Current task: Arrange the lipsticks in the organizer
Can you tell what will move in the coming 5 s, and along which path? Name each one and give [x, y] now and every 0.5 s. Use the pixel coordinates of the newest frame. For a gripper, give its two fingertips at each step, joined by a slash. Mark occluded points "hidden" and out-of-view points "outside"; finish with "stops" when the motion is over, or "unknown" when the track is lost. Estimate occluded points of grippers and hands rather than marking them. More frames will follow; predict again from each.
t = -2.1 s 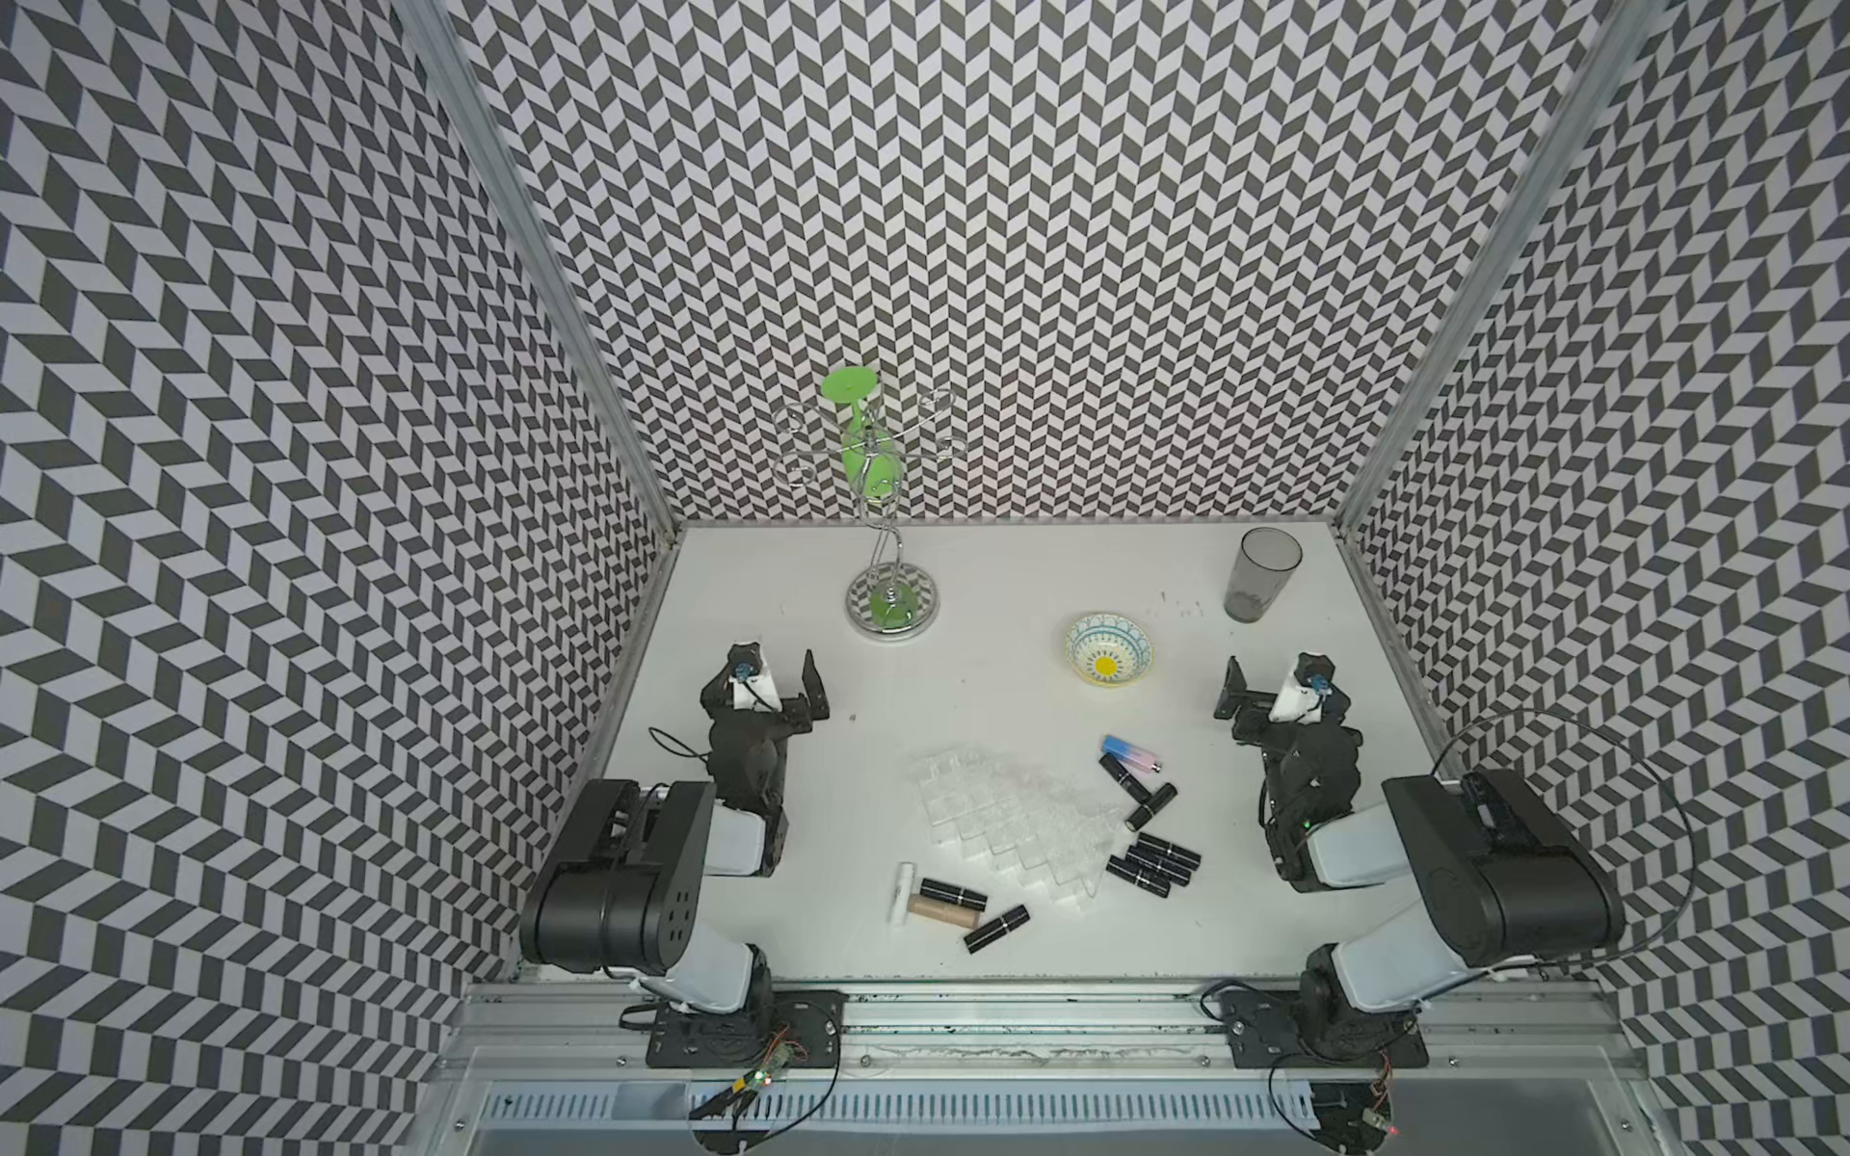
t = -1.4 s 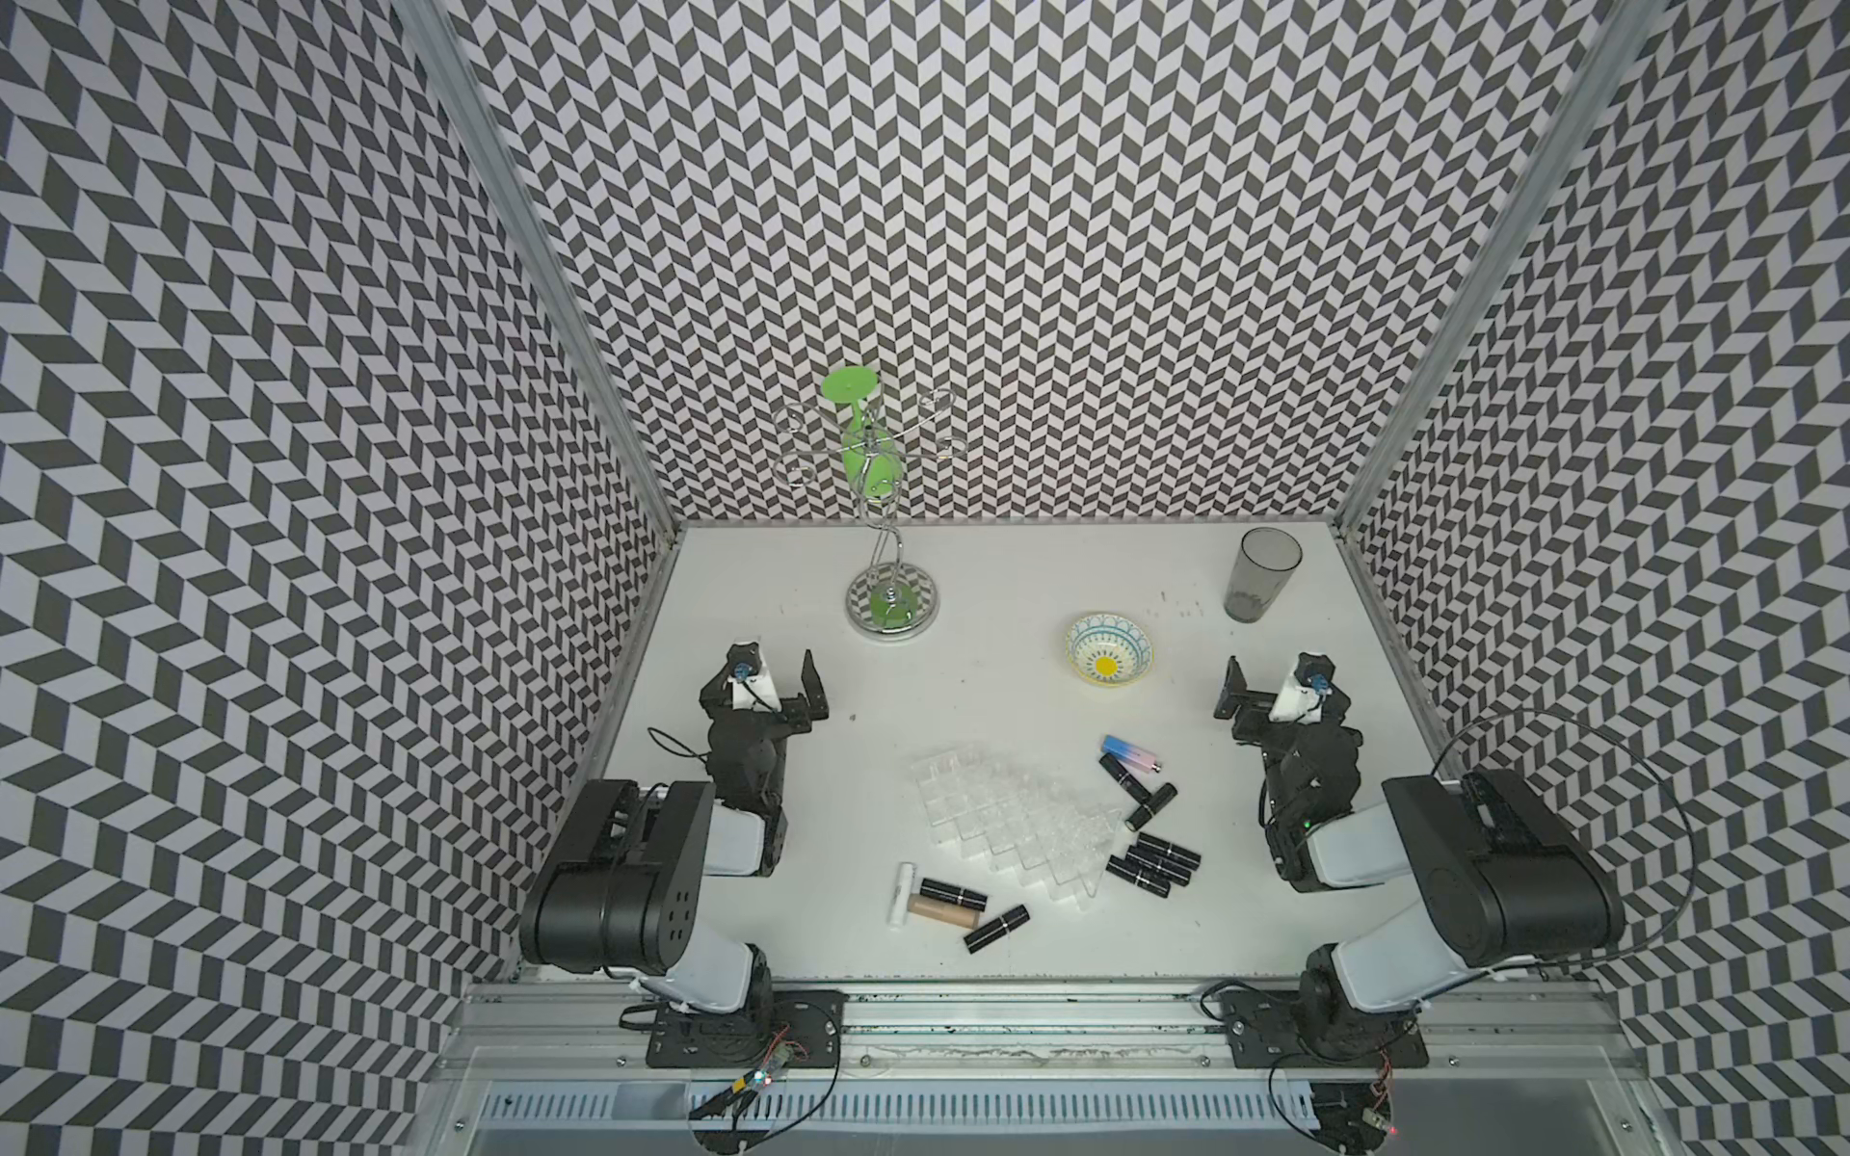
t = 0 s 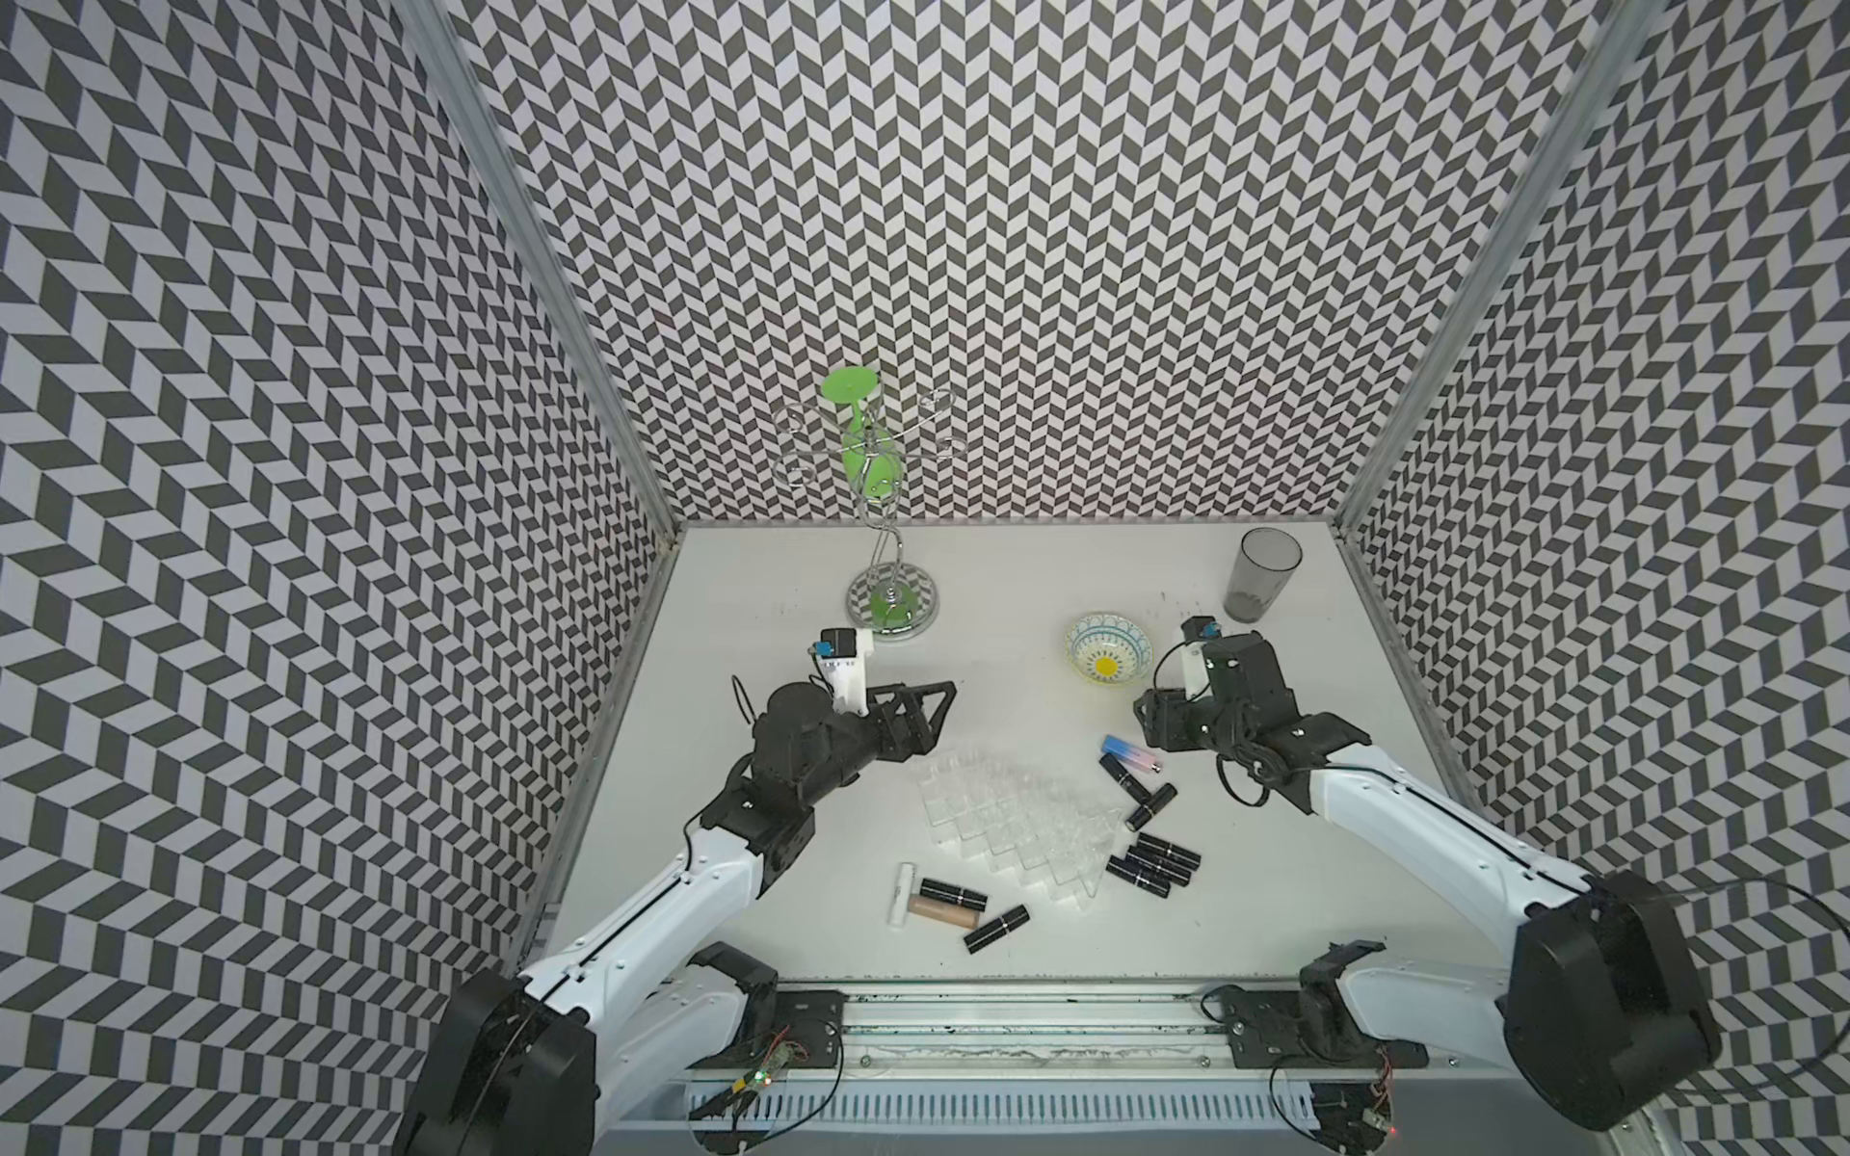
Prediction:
blue and pink lipstick: [1130, 754] [1130, 754] [1128, 752] [1124, 728] [1091, 722] [1025, 752] [1017, 752] [1015, 751] [1013, 750] [1006, 744] [993, 738]
robot's left gripper: [905, 686]/[952, 686] [908, 691]/[952, 696] [915, 692]/[957, 699] [921, 695]/[962, 702] [973, 717]/[1000, 733] [1003, 729]/[1031, 749] [1004, 736]/[1022, 744] [1010, 738]/[1020, 742] [1011, 740]/[1020, 744] [1004, 729]/[1014, 733] [980, 724]/[987, 726]
robot's right gripper: [1136, 706]/[1182, 703] [1125, 750]/[1160, 746] [1120, 765]/[1149, 761] [1128, 756]/[1142, 754] [1073, 713]/[1083, 708] [1023, 774]/[1027, 765] [1019, 776]/[1024, 767] [1017, 775]/[1022, 766] [1012, 780]/[1022, 766] [1025, 793]/[1042, 774] [1030, 820]/[1048, 778]

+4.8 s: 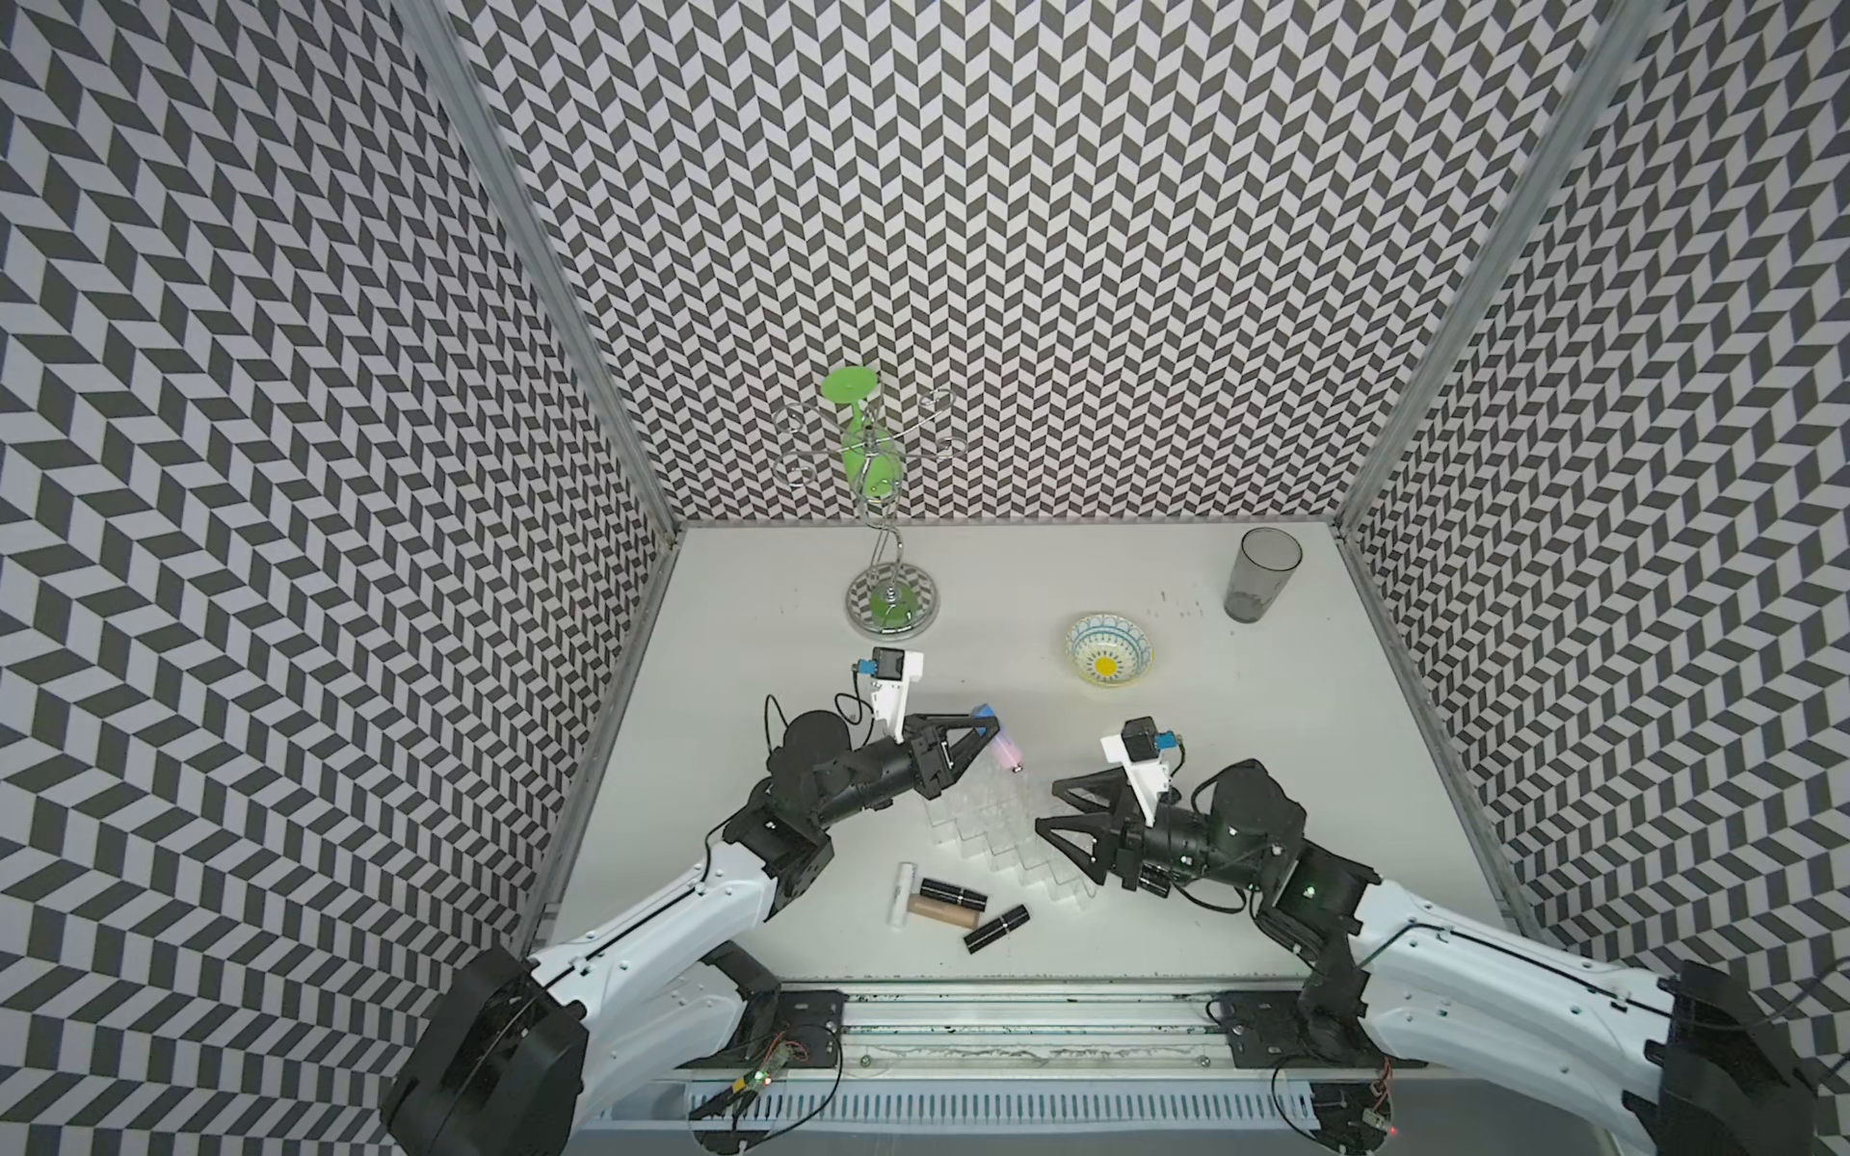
robot's left gripper: [988, 721]/[997, 724] [975, 721]/[981, 723] [970, 717]/[977, 720] [968, 719]/[975, 721] [968, 720]/[974, 722] [966, 719]/[973, 721] [951, 718]/[971, 725] [932, 702]/[957, 713] stops
robot's right gripper: [1036, 824]/[1053, 789] [1011, 793]/[1036, 753] [980, 776]/[1000, 740] [980, 766]/[994, 743] [974, 764]/[986, 743] [976, 760]/[984, 747] [972, 735]/[984, 727] [1074, 785]/[1090, 778] [1121, 829]/[1136, 820] [1109, 822]/[1124, 813] [1106, 832]/[1121, 822]

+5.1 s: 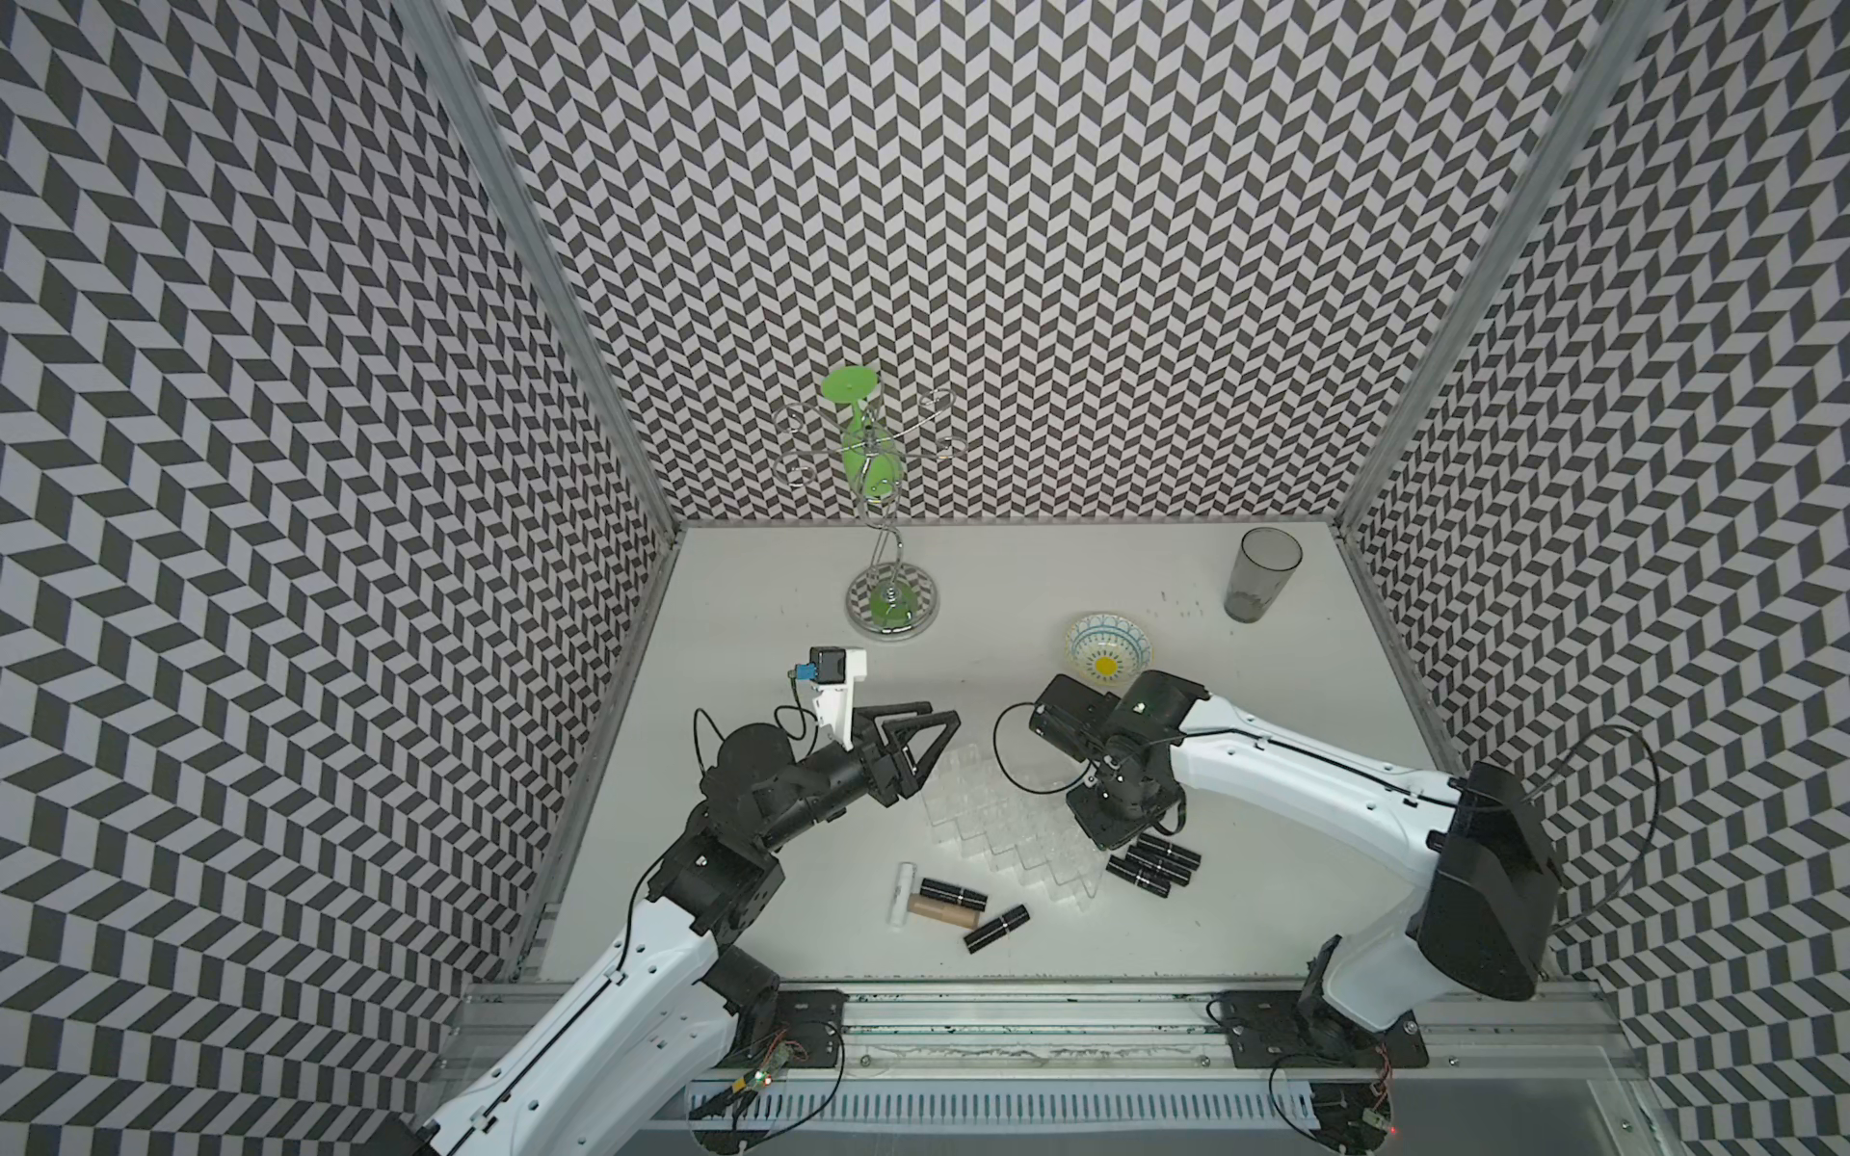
blue and pink lipstick: hidden hidden hidden hidden [1069, 805] [1059, 780] [1070, 773] [1083, 765] stops
robot's left gripper: [931, 707]/[958, 718] [931, 707]/[958, 718] [931, 707]/[958, 718] [954, 716]/[976, 725] [1005, 748]/[1024, 756] [1035, 758]/[1051, 765] [1046, 758]/[1059, 763] [1054, 786]/[1063, 790] [1039, 773]/[1055, 779] stops
robot's right gripper: [1108, 830]/[1122, 821] [1108, 817]/[1122, 808] [1094, 812]/[1109, 803] [1093, 796]/[1107, 788] [1076, 828]/[1088, 820] [1065, 798]/[1077, 791] [1081, 786]/[1094, 779] [1085, 770]/[1098, 763] [1108, 789]/[1122, 782] stops

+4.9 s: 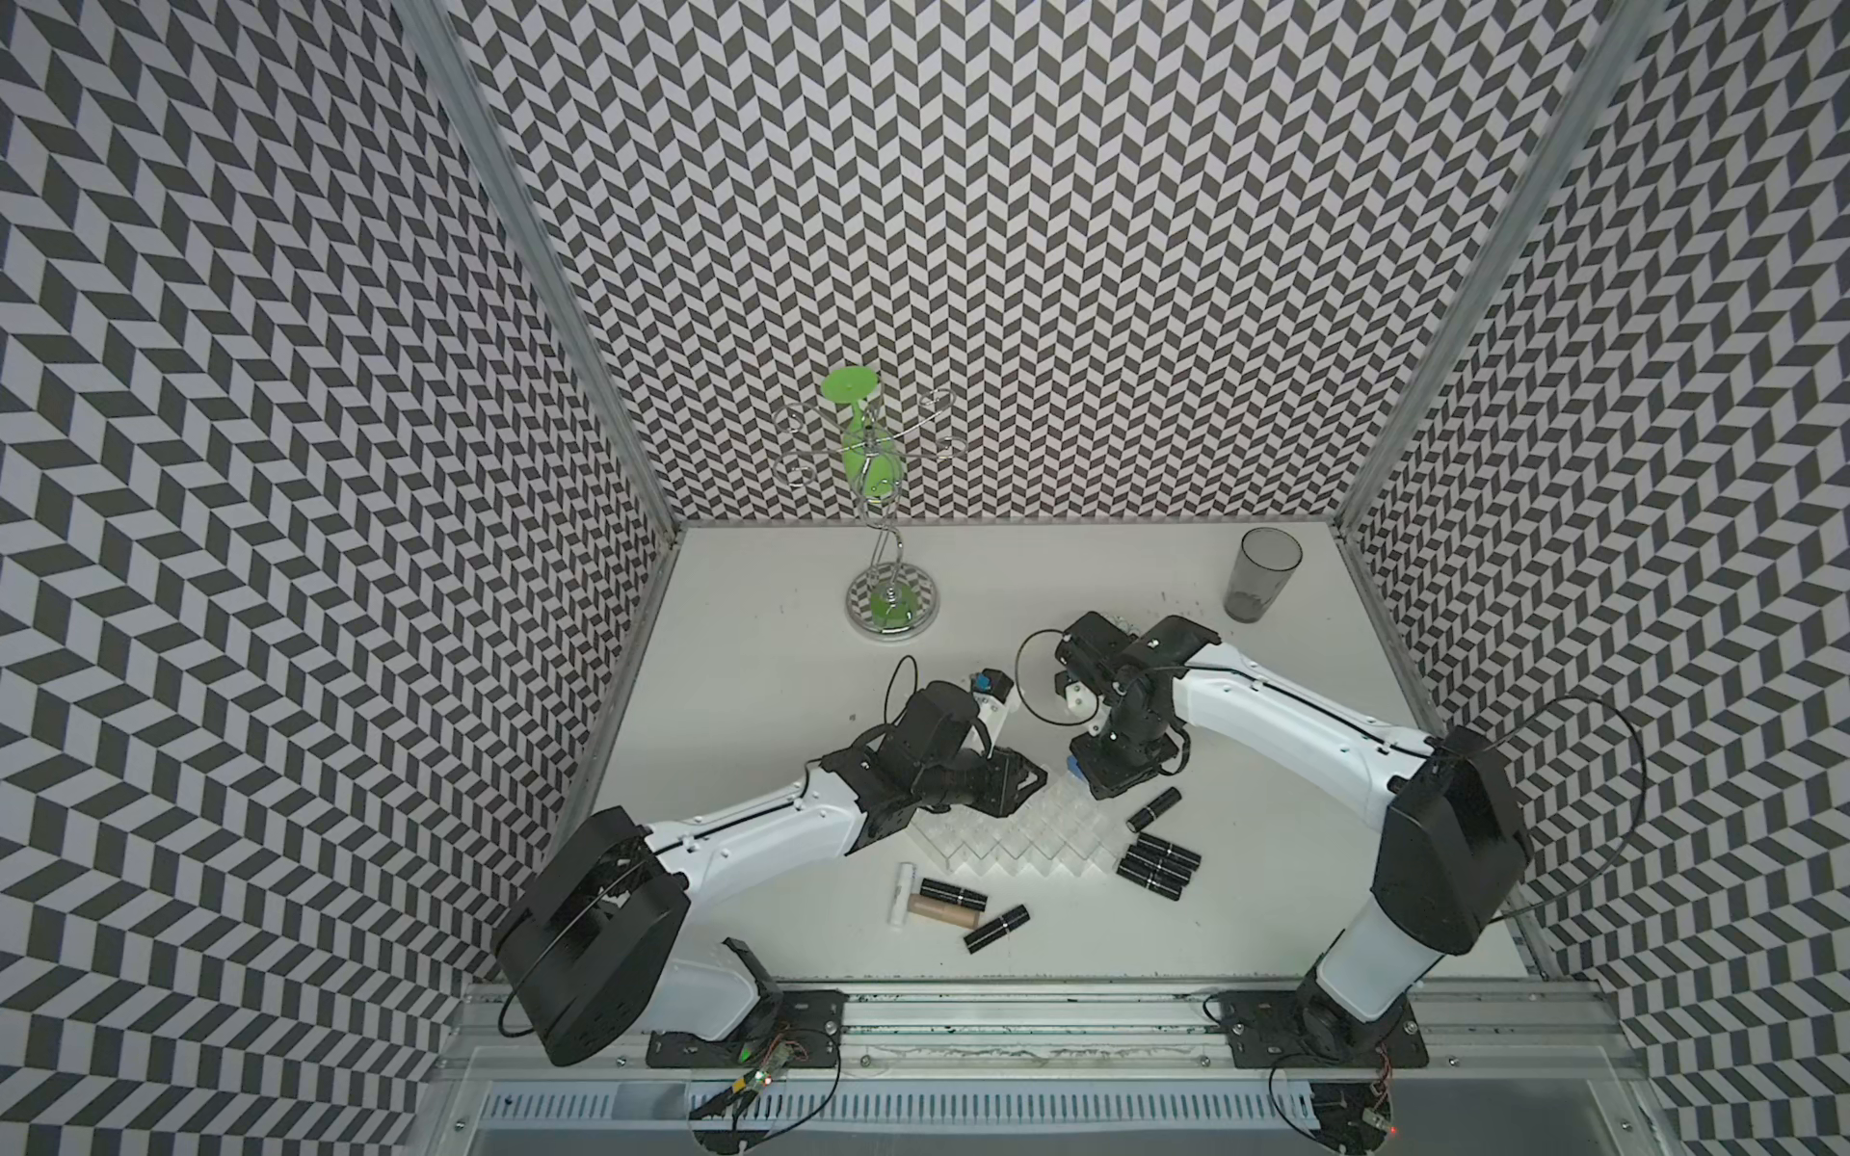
robot's left gripper: [1030, 774]/[1047, 779] [1030, 776]/[1048, 782] [1046, 775]/[1070, 784] [1051, 771]/[1075, 780] [1050, 756]/[1076, 766] [1052, 758]/[1076, 766] [1046, 755]/[1071, 763] [1046, 755]/[1070, 764] [1046, 756]/[1070, 765] [1035, 740]/[1063, 751] [1017, 730]/[1053, 769]
robot's right gripper: [1098, 792]/[1111, 785] [1102, 804]/[1116, 797] [1100, 806]/[1113, 799] [1100, 805]/[1114, 799] [1100, 805]/[1114, 798] [1100, 807]/[1114, 800] [1093, 797]/[1108, 791] [1093, 797]/[1107, 791] [1093, 800]/[1108, 793] [1084, 788]/[1098, 782] [1059, 758]/[1070, 754]

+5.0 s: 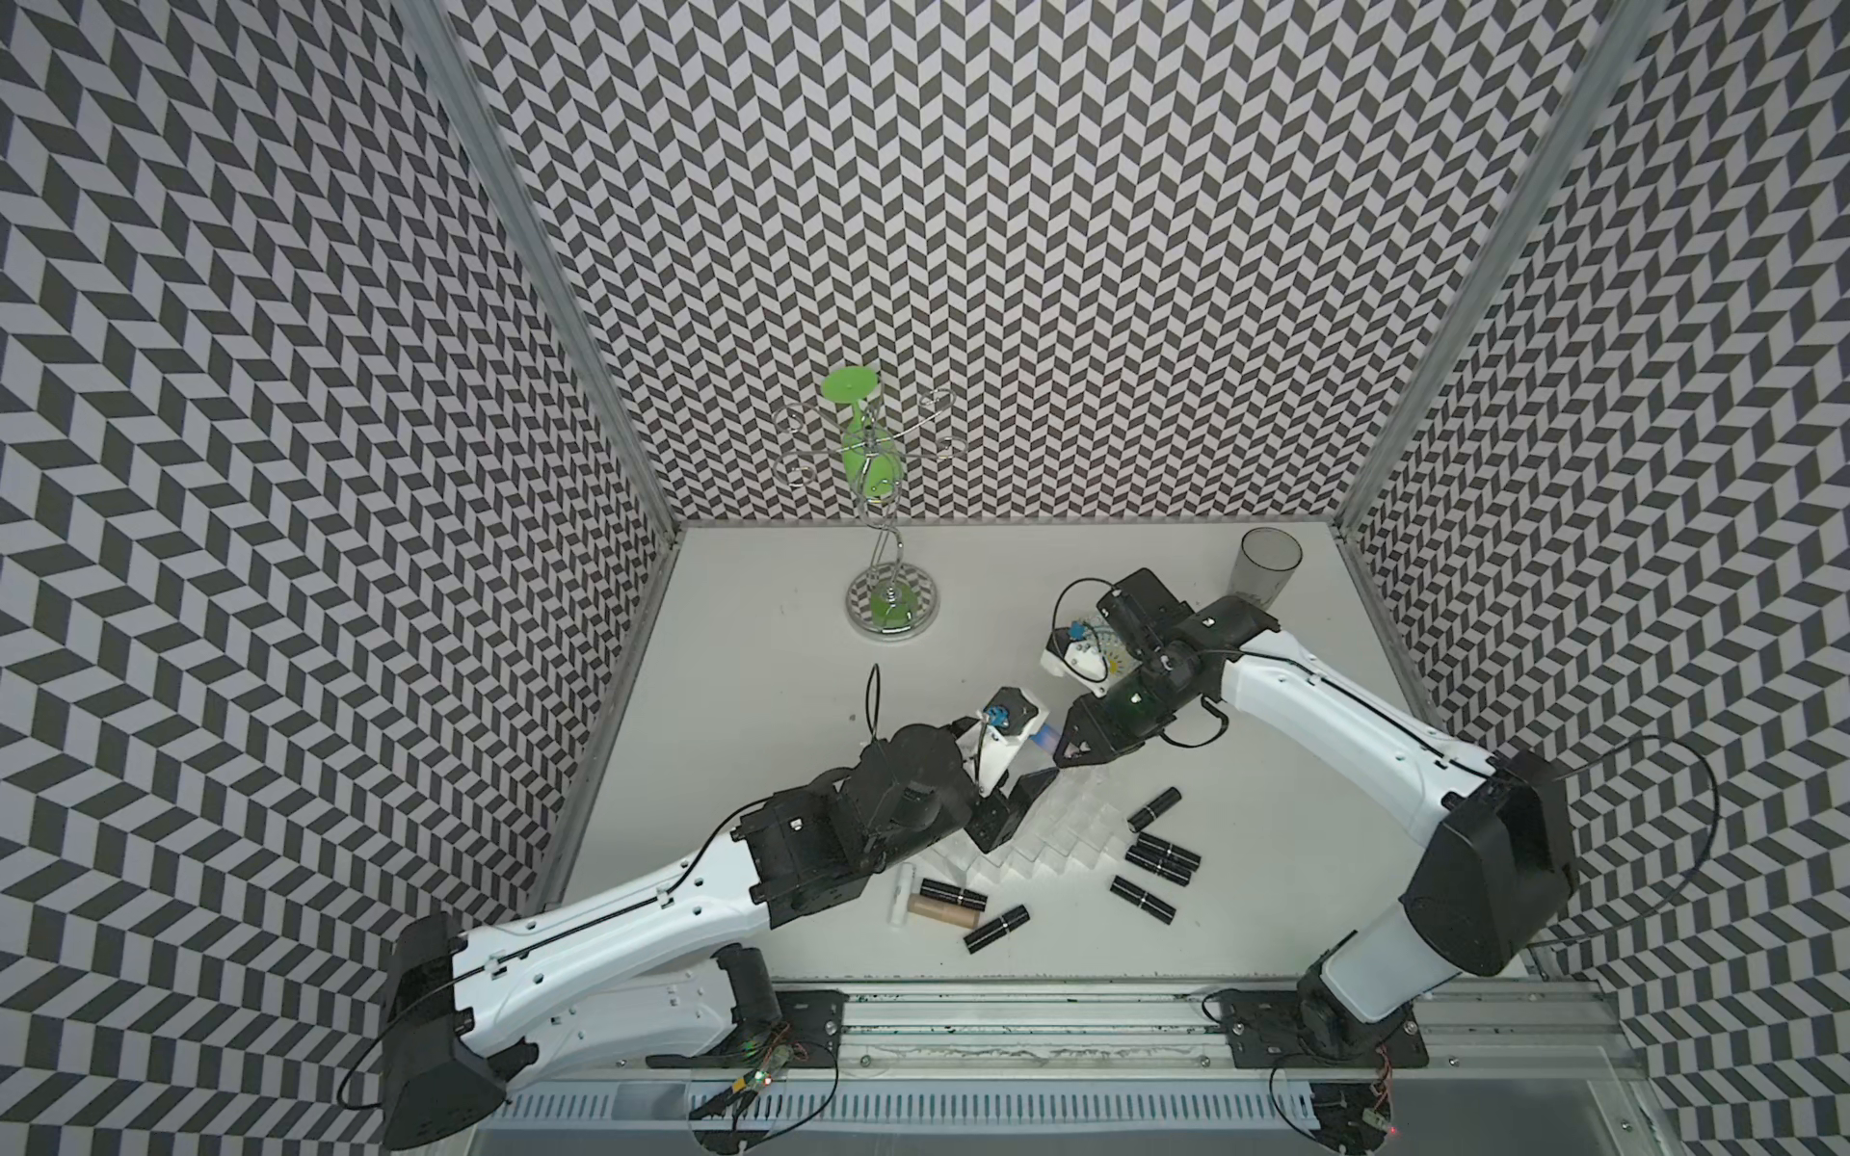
blue and pink lipstick: [1058, 749] [1052, 751] [1047, 792] [1041, 806] [1041, 809] [1041, 809] hidden [1052, 754] stops
robot's left gripper: [1017, 730]/[1053, 769] [998, 776]/[1008, 829] [1032, 763]/[1038, 813] [1035, 771]/[1036, 808] [1032, 791]/[1032, 807] [1037, 788]/[1040, 805] [1057, 762]/[1067, 777] [1046, 730]/[1058, 741] [1044, 740]/[1056, 751] stops
robot's right gripper: [1059, 758]/[1070, 754] [1061, 773]/[1070, 770] [1053, 803]/[1061, 797] [1044, 820]/[1052, 814] [1047, 824]/[1055, 818] [1042, 793]/[1060, 779] [1074, 749]/[1096, 730] [1055, 734]/[1072, 720] [1044, 732]/[1053, 724] stops

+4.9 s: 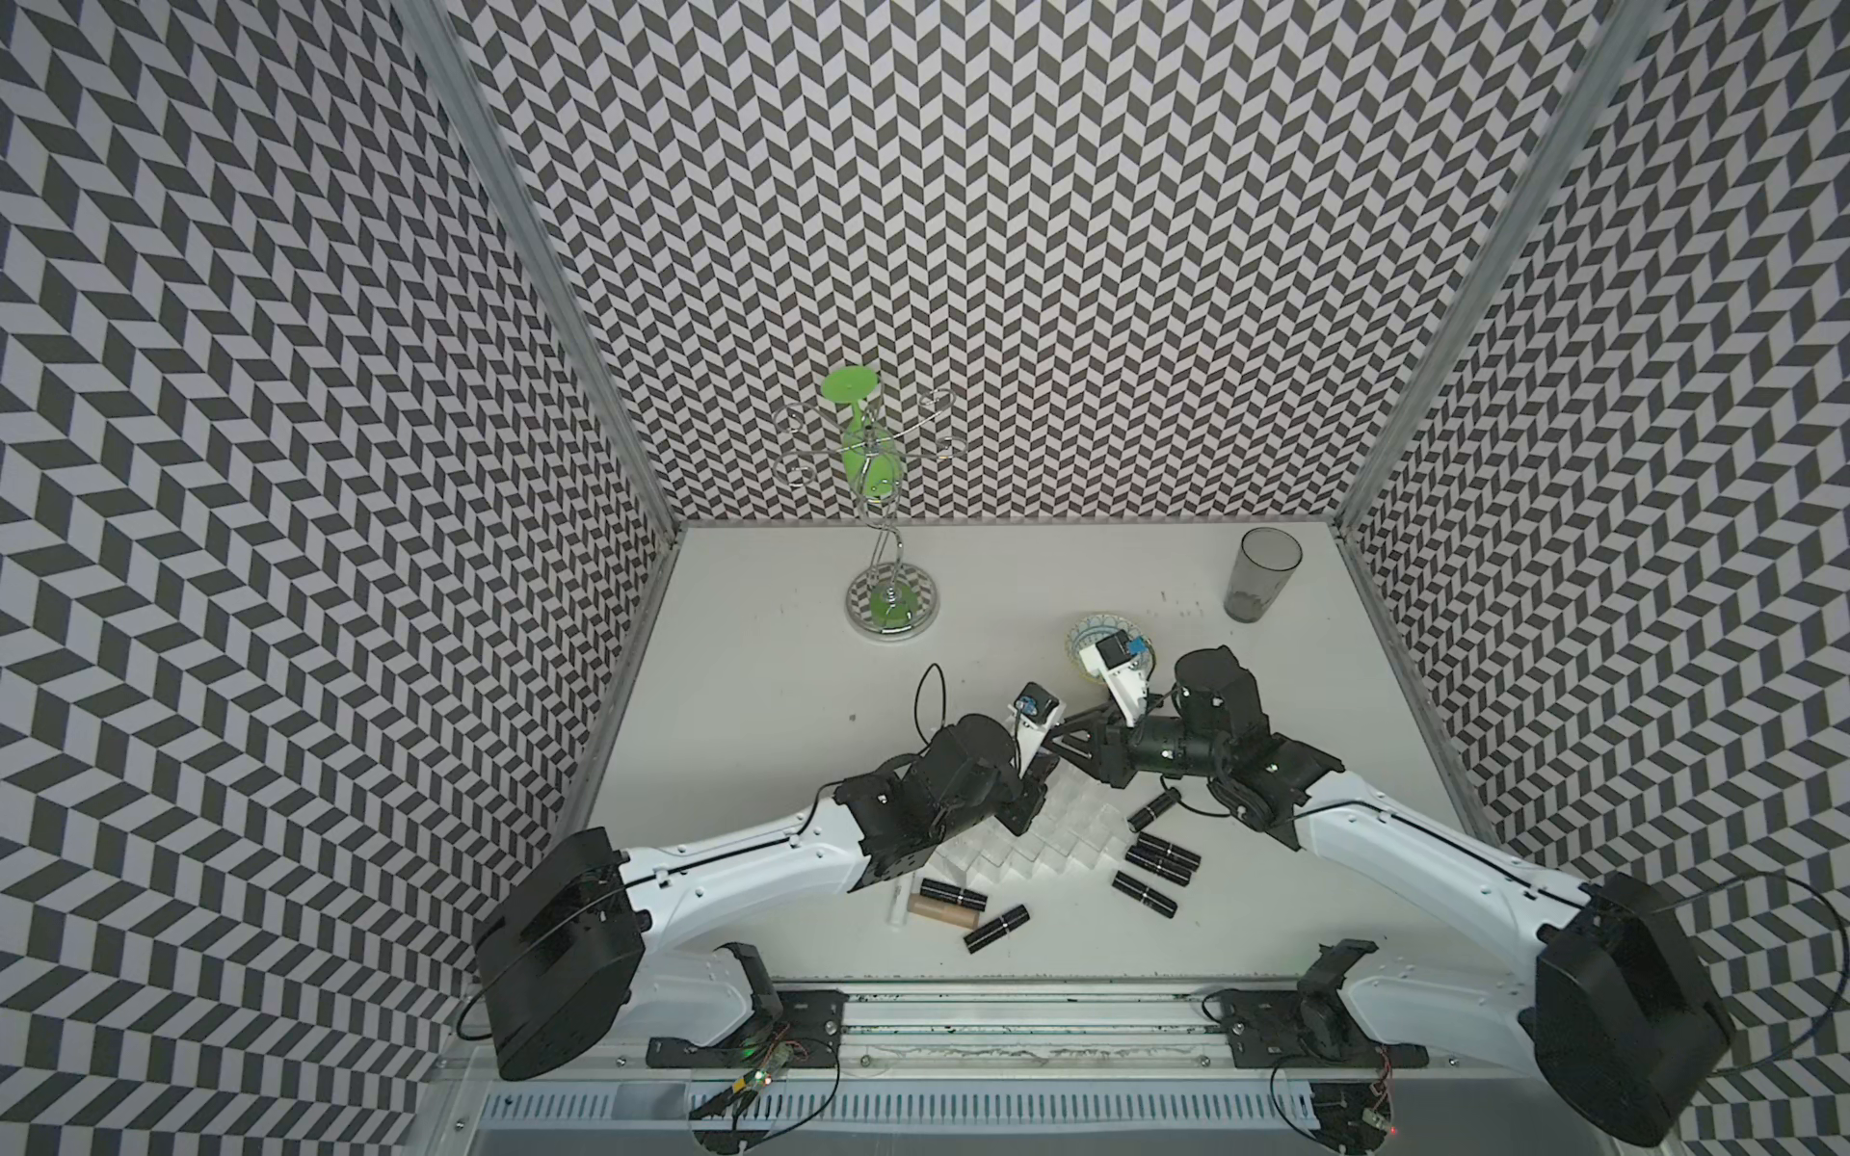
clear plastic organizer: [1026, 829] [1026, 829] [1022, 829] [1017, 829] [1017, 827] [1015, 823] [1012, 818] [1007, 811] [1002, 803] [994, 794] [984, 792]
robot's left gripper: [1045, 751]/[1058, 761] [1018, 724]/[1081, 772] [968, 707]/[1034, 730] [969, 706]/[1034, 729] [968, 705]/[1034, 728] [968, 705]/[1033, 727] [968, 706]/[1033, 728] [968, 723]/[1031, 742] [950, 757]/[998, 770] [982, 892]/[1024, 920] [987, 922]/[1029, 952]
robot's right gripper: [1040, 739]/[1047, 733] [1070, 725]/[1080, 719] [1076, 744]/[1089, 739] [1065, 741]/[1079, 735] [1064, 742]/[1078, 736] [1072, 751]/[1086, 745] [1067, 762]/[1087, 753] [1074, 775]/[1103, 762] [1056, 918]/[1071, 903] [1053, 858]/[1079, 844] [1052, 843]/[1077, 829]

